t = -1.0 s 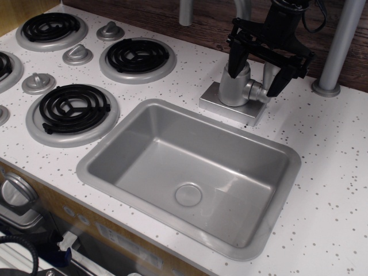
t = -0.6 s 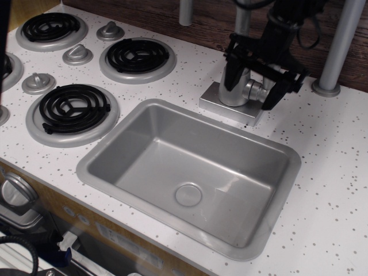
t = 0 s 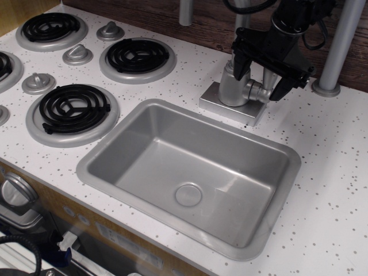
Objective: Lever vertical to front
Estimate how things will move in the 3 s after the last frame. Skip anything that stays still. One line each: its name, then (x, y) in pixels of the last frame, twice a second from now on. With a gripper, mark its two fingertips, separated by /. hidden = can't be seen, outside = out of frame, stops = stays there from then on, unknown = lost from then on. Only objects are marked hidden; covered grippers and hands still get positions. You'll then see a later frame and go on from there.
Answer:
silver faucet lever: (270, 78) (270, 78) (270, 78) (269, 78) (265, 86) (262, 95) (259, 103)
black robot gripper: (238, 80)/(273, 101) (251, 65)/(285, 85) (262, 54)/(294, 73) (264, 60)/(285, 71) (257, 76)/(273, 84) (258, 95)/(270, 100) (259, 113)/(267, 116)

